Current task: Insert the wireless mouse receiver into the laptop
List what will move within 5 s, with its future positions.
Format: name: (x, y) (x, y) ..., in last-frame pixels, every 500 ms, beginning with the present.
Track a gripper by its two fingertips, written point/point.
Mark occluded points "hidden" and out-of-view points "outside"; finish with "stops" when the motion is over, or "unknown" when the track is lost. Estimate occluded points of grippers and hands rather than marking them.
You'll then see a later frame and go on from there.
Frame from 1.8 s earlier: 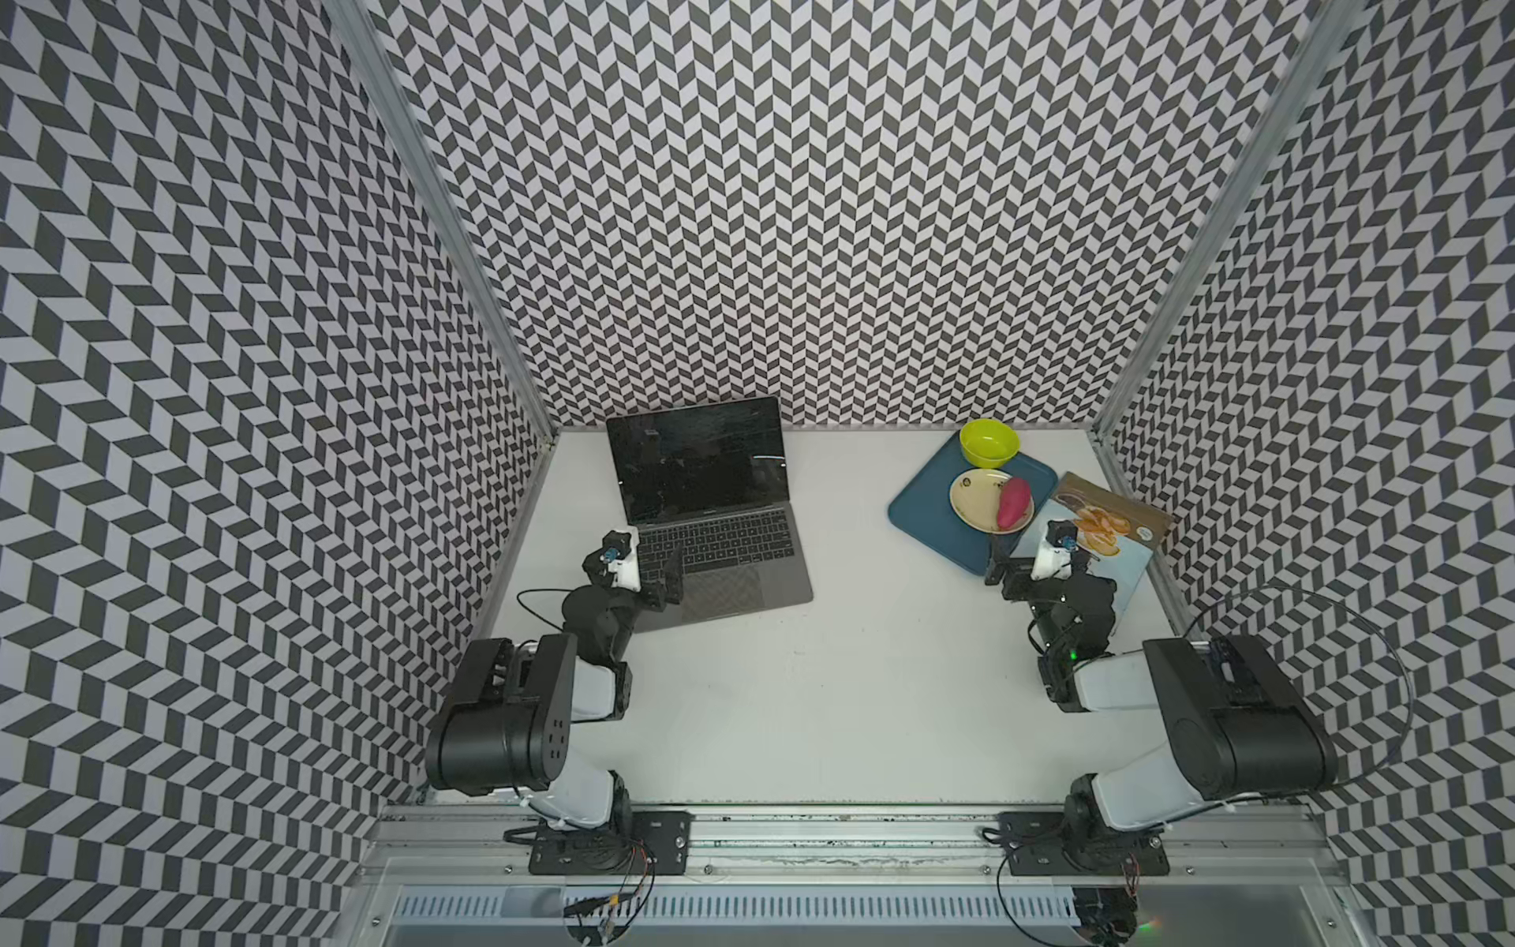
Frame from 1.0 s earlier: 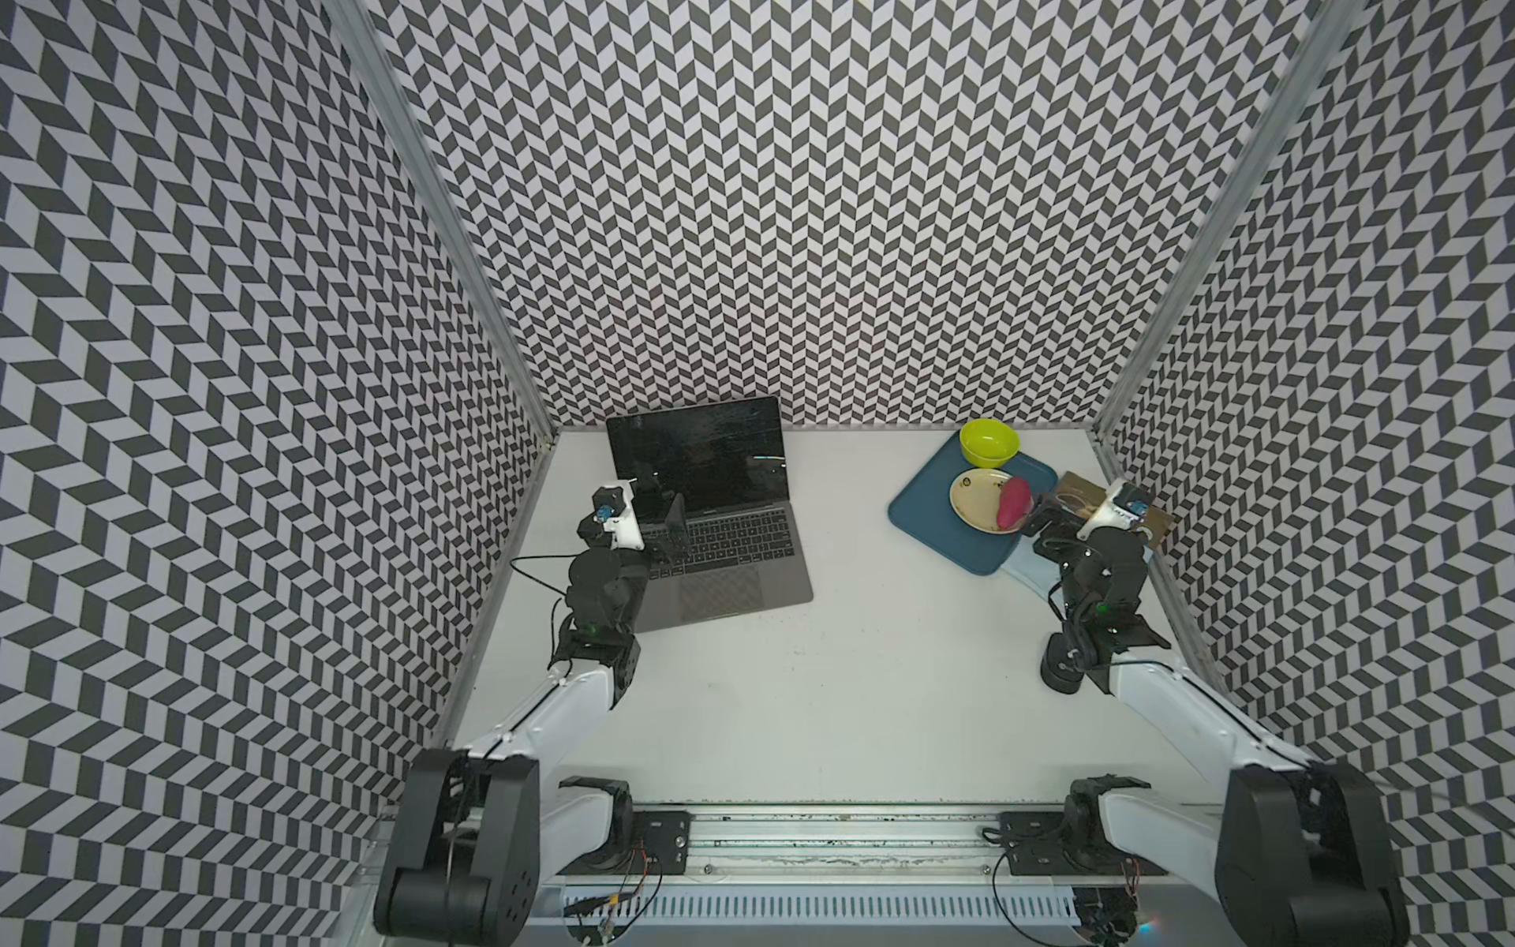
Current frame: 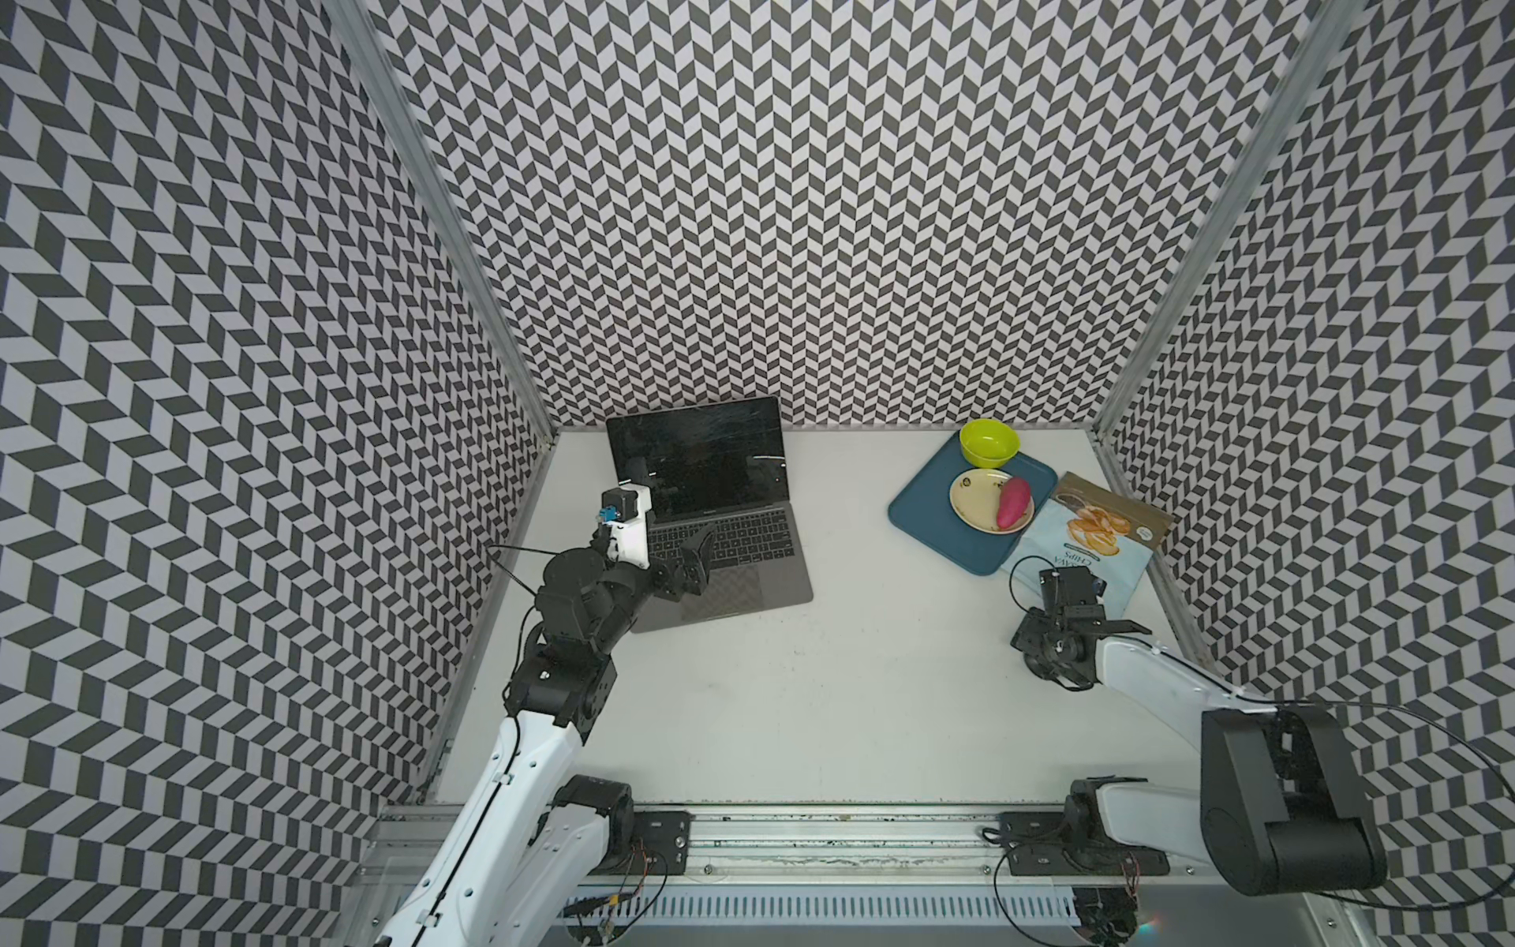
black wireless mouse: (1053, 658) (1011, 642) (883, 644) (842, 659) (830, 665) (822, 656) (816, 644) (814, 637) (813, 637) stops
robot's left gripper: (652, 514)/(712, 526) (660, 516)/(719, 533) (740, 569)/(772, 571) (794, 635)/(817, 638) (819, 659)/(836, 660) (823, 666)/(832, 667) (804, 643)/(812, 642) (806, 639)/(813, 637) (805, 642)/(812, 640) stops
robot's right gripper: (1025, 635)/(1066, 659) (990, 631)/(1025, 645) (852, 648)/(878, 619) (821, 677)/(839, 635) (812, 687)/(829, 644) (818, 685)/(845, 637) (858, 650)/(885, 625) (826, 661)/(840, 646) (820, 656)/(831, 651) (820, 646)/(829, 644) (840, 635)/(857, 635)

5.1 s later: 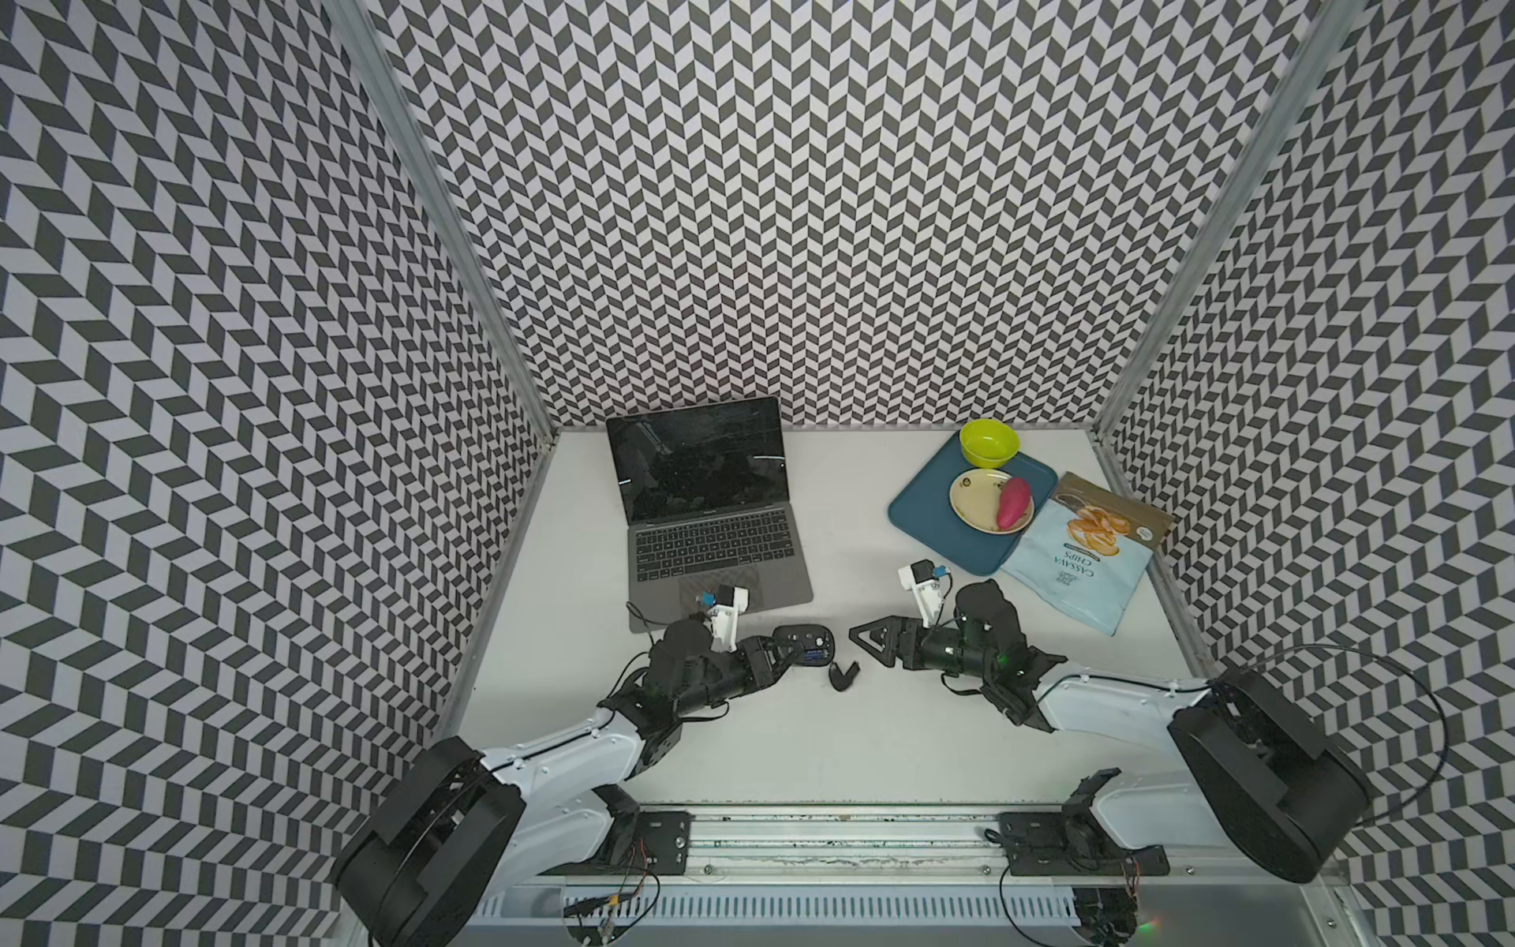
black battery cover: (843, 677) (873, 708) (885, 720) stops
robot's right gripper: (849, 633)/(869, 635) (825, 650)/(843, 650) (804, 653)/(821, 654) (805, 652)/(820, 653) (806, 656)/(819, 656) (803, 656)/(817, 656) (802, 659)/(814, 658) (791, 657)/(796, 651) (807, 652)/(823, 651) stops

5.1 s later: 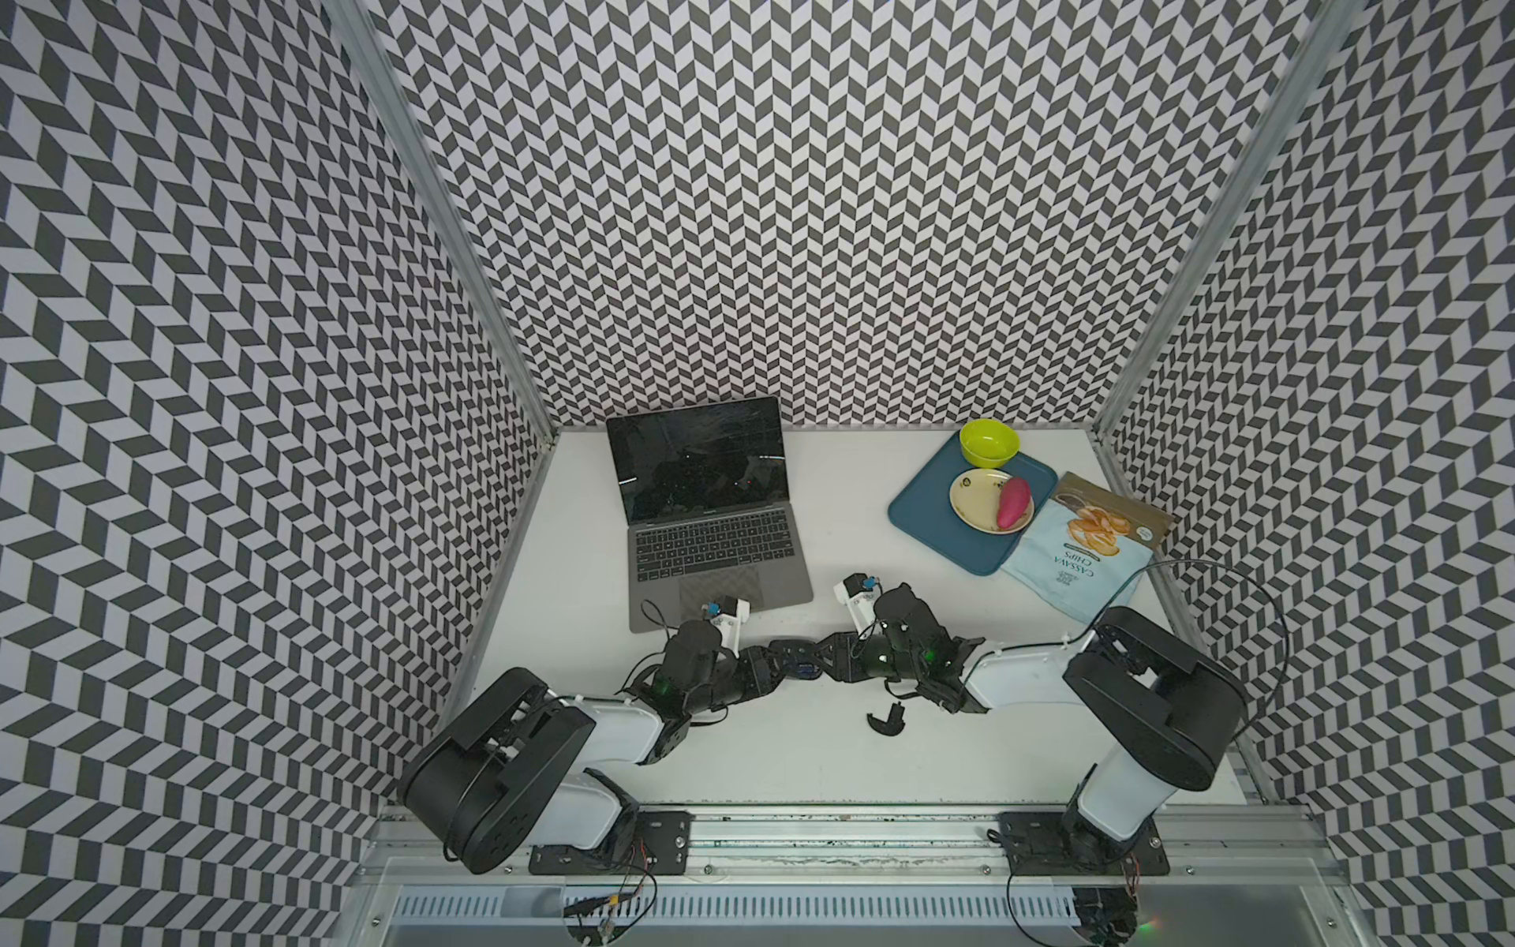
small USB receiver: (810, 656) (810, 653) (810, 653) (810, 651) (810, 655) (812, 663) (812, 668) (793, 672) (829, 706) stops
robot's left gripper: (786, 666)/(795, 663) (785, 664)/(794, 661) (784, 663)/(793, 659) (784, 661)/(793, 657) (785, 663)/(794, 660) (787, 671)/(795, 668) (787, 672)/(795, 669) (768, 676)/(779, 675) (791, 675)/(804, 677) (752, 683)/(786, 677) (721, 626)/(771, 623)
robot's right gripper: (804, 655)/(818, 653) (804, 654)/(817, 651) (804, 652)/(814, 650) (800, 649)/(812, 647) (802, 653)/(812, 651) (809, 659)/(817, 661) (798, 651)/(798, 646) (830, 630)/(847, 619) (848, 641)/(872, 633) (856, 651)/(886, 642) (834, 696)/(863, 683)

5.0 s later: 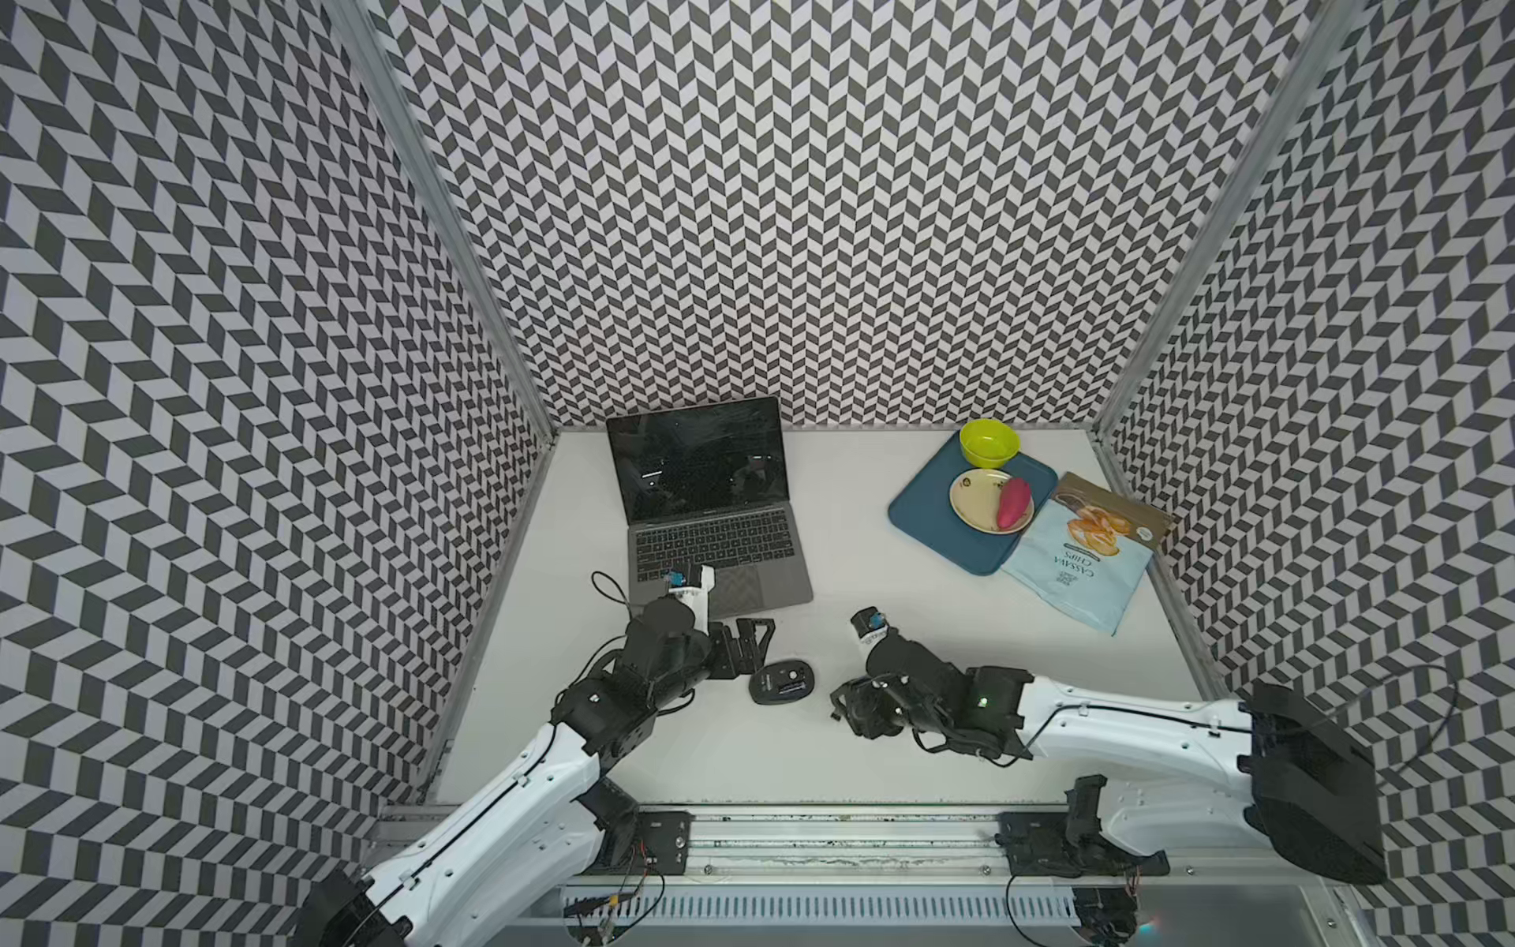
small USB receiver: (836, 713) hidden hidden hidden (866, 651) (857, 675) (864, 684) (862, 687) (856, 683) stops
robot's left gripper: (721, 626)/(771, 623) (712, 622)/(765, 624) (710, 619)/(764, 622) (727, 614)/(777, 629) (800, 632)/(827, 696) (828, 652)/(834, 710) (848, 663)/(850, 699) (856, 684)/(856, 698) (857, 698)/(857, 701) stops
robot's right gripper: (834, 696)/(863, 683) (821, 731)/(847, 717) (825, 716)/(839, 708) (845, 710)/(853, 706) (867, 645)/(873, 643) (856, 674)/(859, 673) (857, 697)/(859, 695) (857, 698)/(859, 697) (852, 694)/(860, 688) (864, 687)/(871, 662) (847, 695)/(848, 682)

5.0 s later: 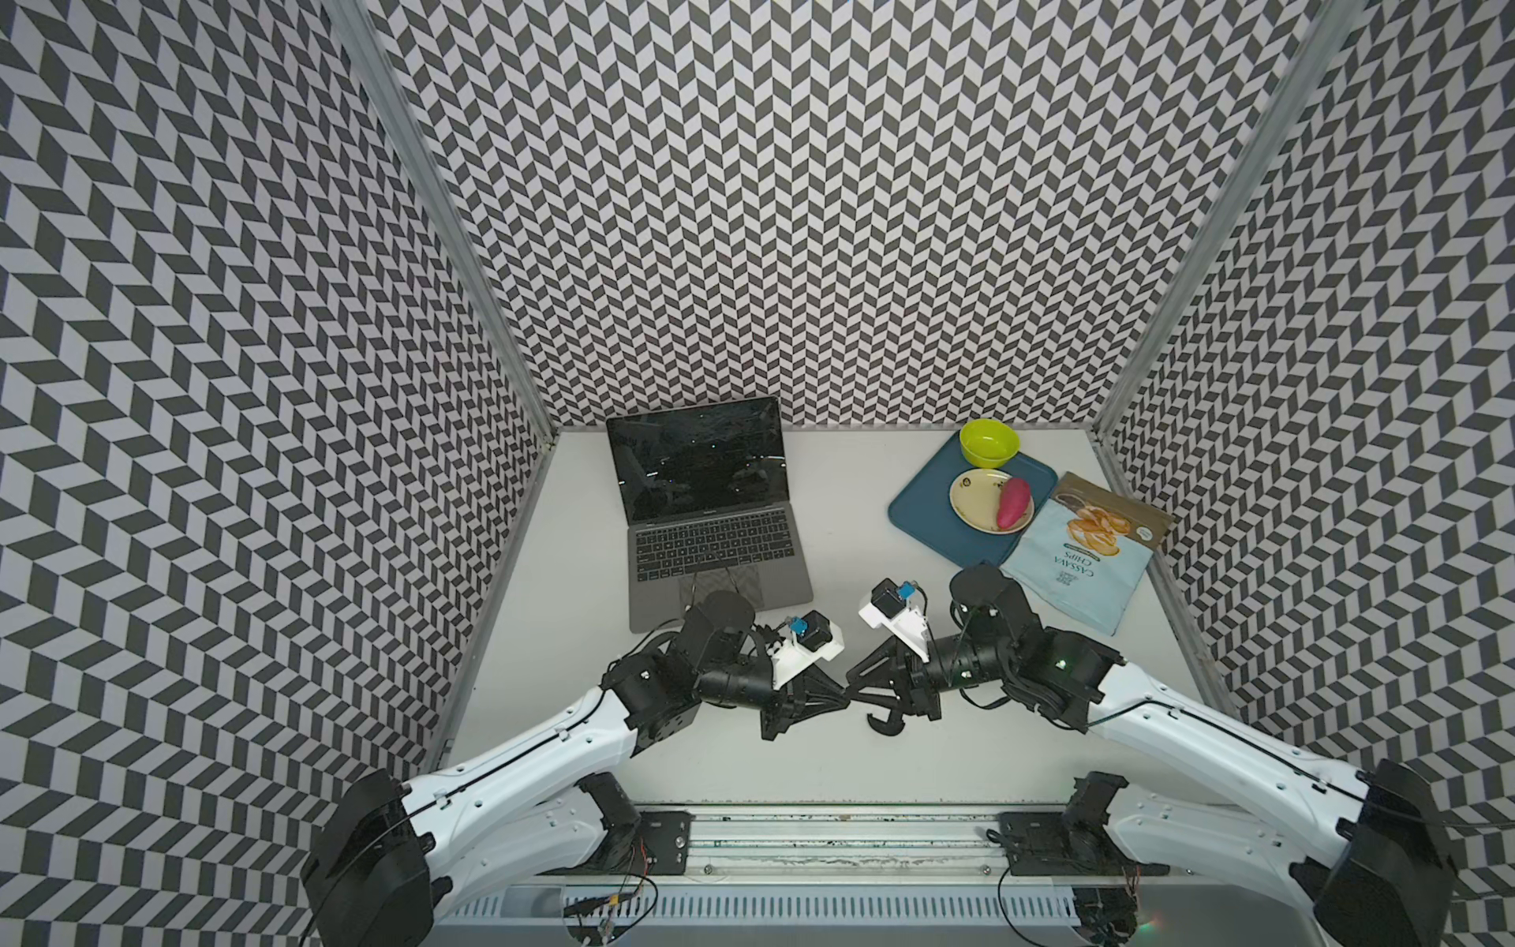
small USB receiver: (847, 684) (852, 658) (869, 668) stops
grey laptop: (708, 514) (708, 514) (708, 514) (708, 514) (708, 514) (715, 519) (756, 531) stops
robot's left gripper: (847, 696)/(848, 702) (813, 645)/(835, 692) (710, 580)/(758, 588) (654, 560)/(706, 545) (607, 564)/(647, 531) (631, 544)/(670, 517) (693, 514)/(729, 502) (714, 510)/(749, 502) (678, 494)/(719, 490) (679, 506)/(720, 504) (679, 508)/(721, 506)
robot's right gripper: (847, 695)/(848, 682) (852, 660)/(853, 658) (865, 667)/(868, 667) (861, 643)/(893, 640) (792, 594)/(829, 588) (772, 608)/(803, 593) (782, 655)/(809, 635) (790, 630)/(816, 591) (861, 660)/(867, 618) (880, 679)/(882, 646) (875, 678)/(876, 655)

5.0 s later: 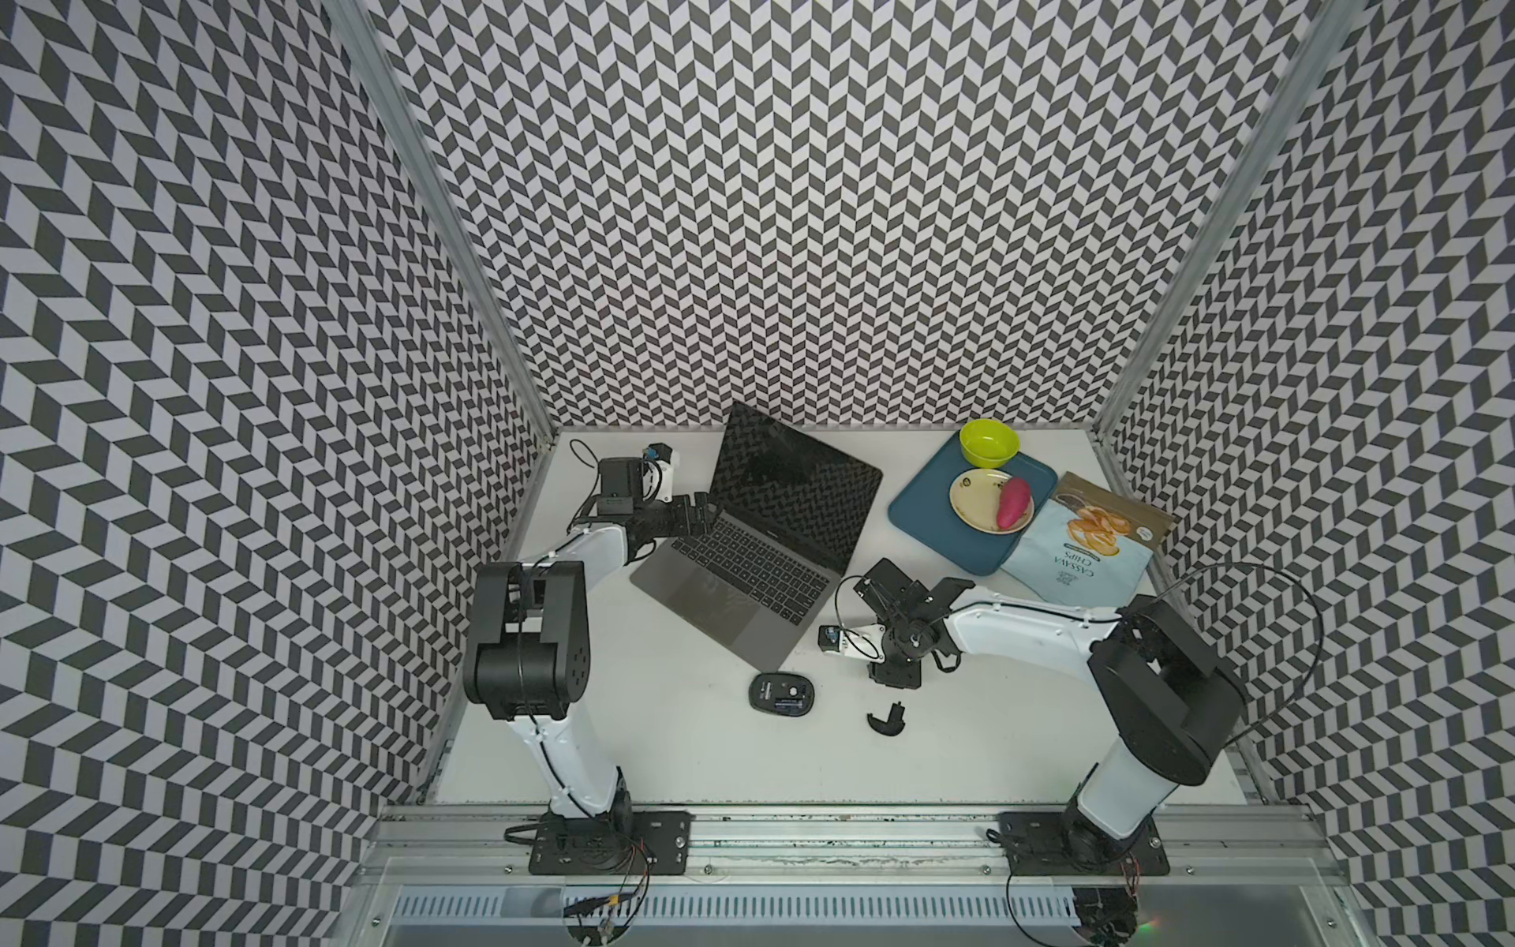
robot's right gripper: (875, 678)/(876, 655) (875, 678)/(875, 662) (879, 679)/(879, 667) (871, 675)/(872, 662) (869, 673)/(871, 660) (871, 672)/(873, 658) (874, 671)/(876, 661) (854, 658)/(856, 649) (843, 630)/(848, 622) (836, 612)/(842, 604) (835, 608)/(841, 600)

